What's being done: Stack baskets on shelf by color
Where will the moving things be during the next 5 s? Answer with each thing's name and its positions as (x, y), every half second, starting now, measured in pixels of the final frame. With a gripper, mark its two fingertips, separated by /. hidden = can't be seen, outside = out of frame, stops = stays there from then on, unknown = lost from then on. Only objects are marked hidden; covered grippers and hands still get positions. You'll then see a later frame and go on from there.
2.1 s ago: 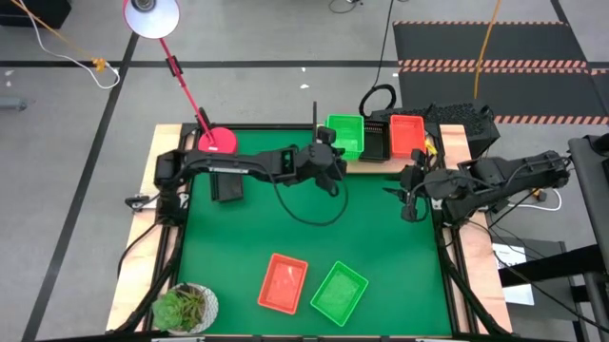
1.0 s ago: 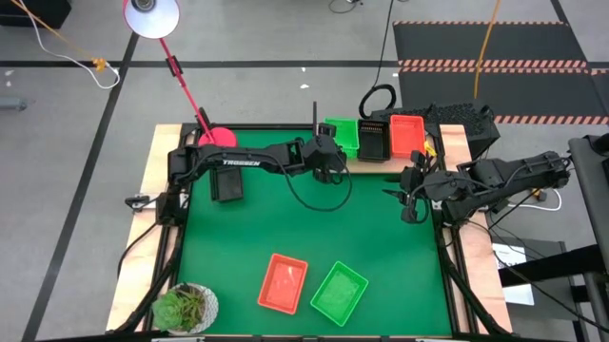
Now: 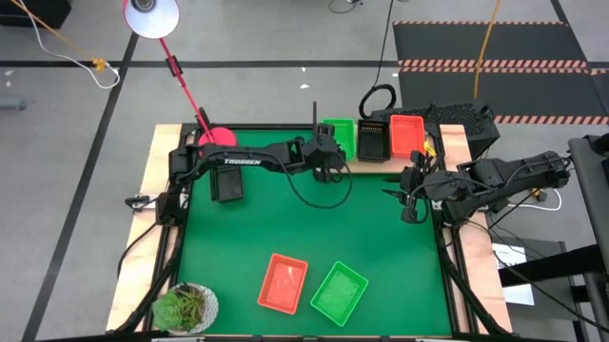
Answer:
red plastic basket: (283, 283) (283, 283) (283, 283) (283, 283) (283, 283) (283, 283) (284, 282) (289, 271) (297, 244) (309, 202) (309, 177)
robot's left gripper: (340, 145)/(339, 152) (343, 145)/(344, 153) (327, 183)/(326, 192) (290, 236)/(289, 245) (274, 273)/(272, 283) (266, 303)/(263, 313) (268, 302)/(265, 311) (269, 296)/(269, 297) (280, 269)/(280, 269) (298, 219)/(298, 220) (298, 201)/(298, 201)
robot's right gripper: (383, 190)/(385, 182) (383, 190)/(385, 182) (376, 196)/(378, 188) (370, 202)/(371, 193) (367, 202)/(368, 194) (365, 202)/(366, 193) (364, 201)/(365, 193) (364, 201)/(365, 193) (345, 216)/(344, 207) (321, 228)/(320, 218) (316, 210)/(317, 202)

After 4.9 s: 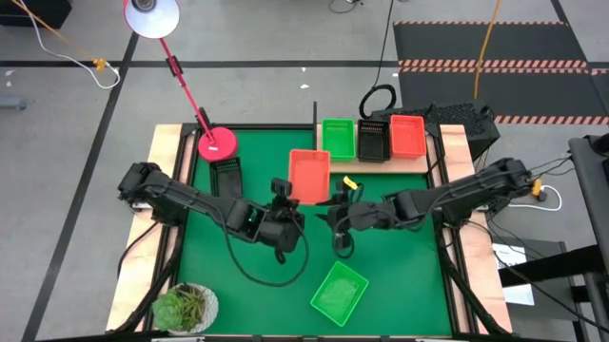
red plastic basket: (309, 177) (309, 177) (310, 176) (314, 175) (331, 169) (352, 156) (374, 140) (395, 130) (402, 128) (405, 127) (409, 126)
robot's left gripper: (298, 201)/(298, 202) (298, 201)/(298, 202) (303, 202)/(303, 203) (305, 204)/(305, 212) (294, 207)/(294, 217) (282, 213)/(283, 224) (282, 214)/(283, 225) (290, 215)/(291, 226) (292, 213)/(291, 224) stops
robot's right gripper: (316, 214)/(316, 205) (315, 202)/(316, 194) (317, 199)/(317, 197) (321, 198)/(321, 198) (341, 192)/(341, 191) (361, 181)/(361, 180) (384, 164)/(384, 163) (399, 153)/(399, 153) (408, 150)/(408, 150) (411, 145)/(411, 145) (411, 143)/(411, 143)

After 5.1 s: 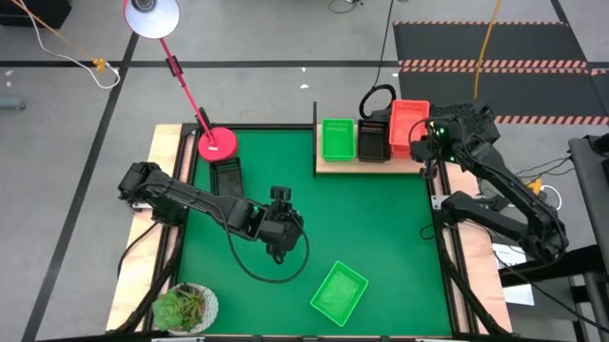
robot's left gripper: (296, 211)/(295, 222) (297, 213)/(296, 224) (299, 216)/(298, 227) (299, 215)/(298, 226) (300, 212)/(299, 223) (290, 218)/(290, 229) (269, 223)/(270, 233) (248, 203)/(248, 213) (225, 199)/(227, 209) (229, 198)/(231, 207) (231, 195)/(233, 205)
robot's right gripper: (412, 143)/(412, 143) (413, 148)/(413, 147) (414, 150)/(414, 146) (410, 149)/(411, 144) (385, 151)/(386, 148) (373, 188)/(373, 186) (356, 216)/(355, 214) (359, 218)/(359, 215) stops

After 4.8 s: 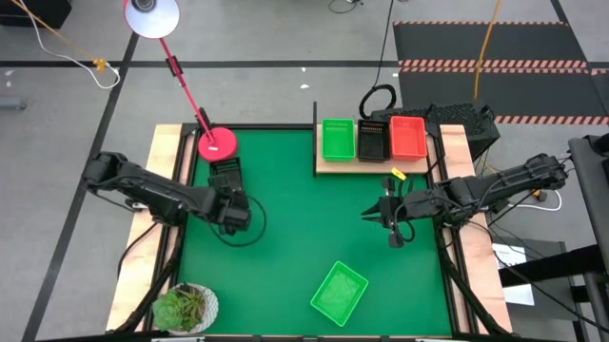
black plastic basket: (226, 180) (226, 180) (232, 183) (261, 180) (289, 181) (304, 183) (303, 189) (299, 189) (314, 183) (343, 156) (358, 136)
robot's left gripper: (229, 196)/(231, 205) (230, 194)/(231, 203) (234, 199)/(234, 200) (260, 198)/(260, 199) (293, 205)/(293, 206) (301, 207)/(301, 208) (306, 211)/(306, 212) (314, 214)/(313, 218) (301, 211)/(303, 224) (269, 210)/(273, 222) (266, 215)/(270, 227)
robot's right gripper: (362, 216)/(362, 213) (362, 216)/(362, 213) (360, 215)/(360, 212) (332, 199)/(333, 196) (313, 215)/(314, 204) (307, 216)/(308, 204) (309, 212)/(310, 205) (310, 212)/(310, 212) (325, 208)/(325, 208) (352, 178)/(352, 178) (364, 157)/(364, 156)

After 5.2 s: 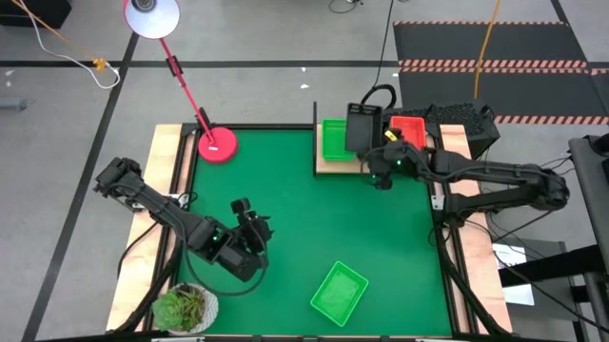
black plastic basket: (364, 128) (368, 131) (373, 133) (375, 135) stops
robot's left gripper: (270, 218)/(274, 230) (276, 222)/(279, 234) (277, 221)/(279, 234) (278, 221)/(281, 234) (278, 221)/(281, 234) (280, 224)/(282, 237) (291, 234)/(292, 248) (303, 240)/(302, 254) (310, 243)/(308, 257) (320, 283)/(316, 296) (324, 304)/(319, 316)
robot's right gripper: (368, 152)/(368, 152) (374, 150)/(374, 150) (382, 149)/(382, 149) (382, 152)/(382, 152) (381, 155)/(381, 152) (381, 154)/(382, 146) (381, 167)/(382, 160) (377, 168)/(378, 165) stops

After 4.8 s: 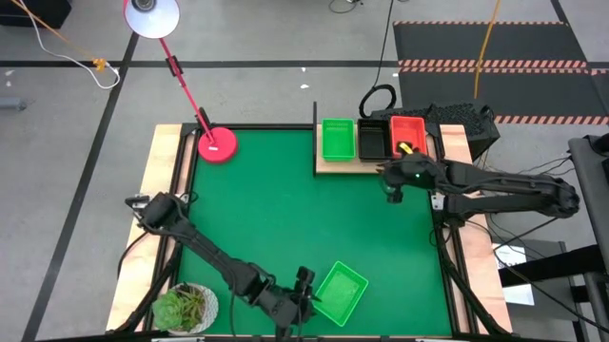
green plastic basket: (339, 294) (339, 294) (338, 289) (339, 268) (343, 223) (343, 163) (344, 133) (342, 135) (340, 137) (336, 140) (336, 140)
robot's left gripper: (321, 300)/(316, 312) (323, 307)/(318, 319) (318, 301)/(315, 306) (319, 293)/(319, 293) (322, 248)/(321, 249) (324, 179)/(324, 179) (333, 149)/(333, 151) (331, 149)/(331, 150) (328, 150)/(328, 152) (327, 148)/(327, 152) (330, 141)/(332, 148)
robot's right gripper: (376, 168)/(376, 165) (377, 169)/(377, 166) (377, 169)/(377, 166) (377, 169)/(377, 166) (379, 168)/(379, 165) (387, 165)/(388, 162) (388, 166)/(389, 163) (387, 169)/(388, 167) (387, 170)/(388, 167) (387, 170)/(388, 167) (381, 172)/(382, 171)

